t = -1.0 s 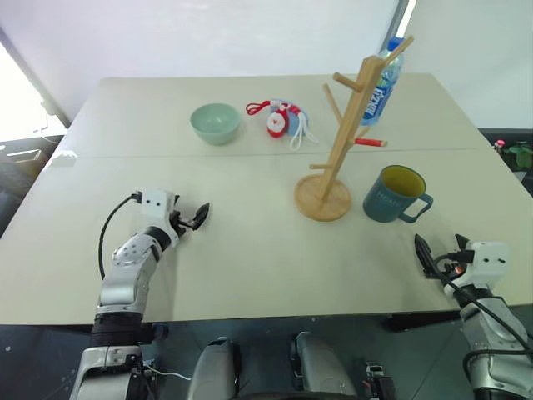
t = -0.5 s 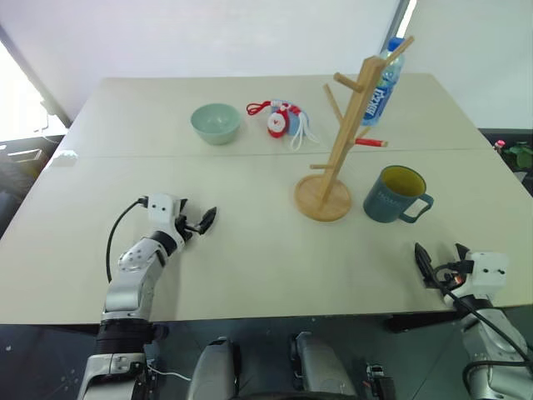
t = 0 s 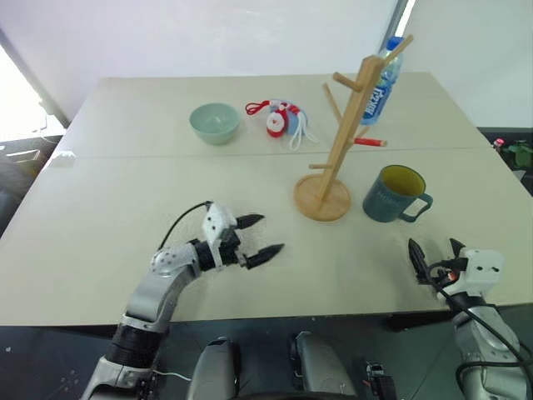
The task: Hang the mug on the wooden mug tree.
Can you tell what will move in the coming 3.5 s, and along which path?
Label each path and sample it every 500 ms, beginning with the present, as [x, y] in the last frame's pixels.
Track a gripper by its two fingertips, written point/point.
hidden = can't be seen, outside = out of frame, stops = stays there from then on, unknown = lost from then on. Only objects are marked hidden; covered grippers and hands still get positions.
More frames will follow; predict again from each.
teal mug with yellow interior: [396, 194] [396, 194] [396, 194] [394, 202] [387, 203] [372, 191] [360, 173] [346, 167]
left gripper: [265, 217]/[284, 244] [297, 233]/[311, 273] [296, 232]/[311, 271] [295, 230]/[311, 269] [294, 222]/[309, 261] [291, 203]/[305, 242] [287, 191]/[301, 232] [287, 178]/[302, 219]
right gripper: [410, 238]/[450, 238] [406, 212]/[445, 212] [406, 209]/[445, 211] [414, 210]/[427, 209] [411, 201]/[417, 198] [398, 171]/[403, 167] [385, 150]/[390, 146] [369, 146]/[374, 140]

